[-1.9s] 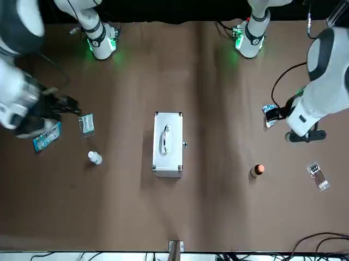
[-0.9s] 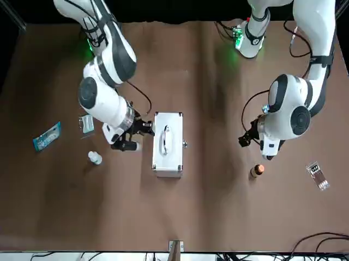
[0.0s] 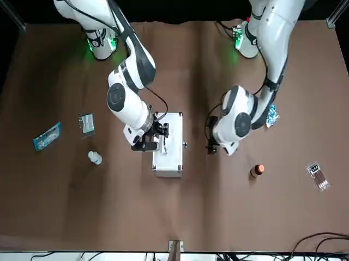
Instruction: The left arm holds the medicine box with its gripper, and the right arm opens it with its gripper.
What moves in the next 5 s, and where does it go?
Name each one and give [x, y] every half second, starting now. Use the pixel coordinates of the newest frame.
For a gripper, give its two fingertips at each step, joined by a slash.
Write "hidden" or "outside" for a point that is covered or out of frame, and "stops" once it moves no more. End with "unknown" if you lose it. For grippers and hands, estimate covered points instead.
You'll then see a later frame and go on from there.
left gripper: [167, 136]/[167, 128] [169, 135]/[170, 128] [170, 134]/[171, 127] [170, 133]/[171, 129] [170, 133]/[170, 130] [169, 133]/[170, 130] [164, 132]/[164, 129] [159, 131]/[159, 128] [154, 131]/[154, 128] [144, 132]/[144, 129] [141, 133]/[141, 130]
right gripper: [210, 153]/[208, 147] [196, 157]/[194, 152] [186, 152]/[184, 144] [185, 148]/[184, 143] stops

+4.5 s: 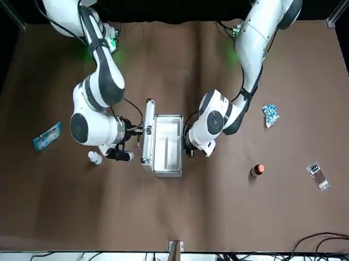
left gripper: [143, 132]/[143, 129] [141, 133]/[141, 130] [137, 142]/[137, 139] [122, 144]/[121, 140] [98, 139]/[97, 136] [74, 135]/[73, 131] [46, 120]/[46, 116] [31, 114]/[31, 110] [29, 112]/[29, 108] [31, 109]/[32, 106] [35, 108]/[35, 105]
right gripper: [185, 146]/[184, 143] [185, 146]/[184, 143] [185, 146]/[184, 143] [186, 148]/[185, 144] [187, 151]/[185, 146] [188, 154]/[185, 148] [204, 155]/[201, 150] [232, 149]/[228, 144] [256, 136]/[253, 129] [277, 120]/[275, 112] [284, 117]/[283, 107]

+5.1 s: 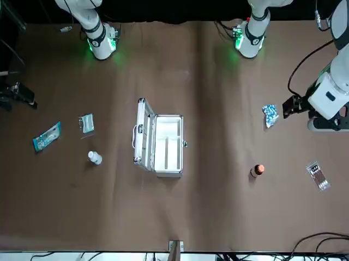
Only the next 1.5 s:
right gripper: [284, 118]/[283, 108] [289, 119]/[287, 108] [296, 114]/[294, 103] [306, 113]/[304, 101]

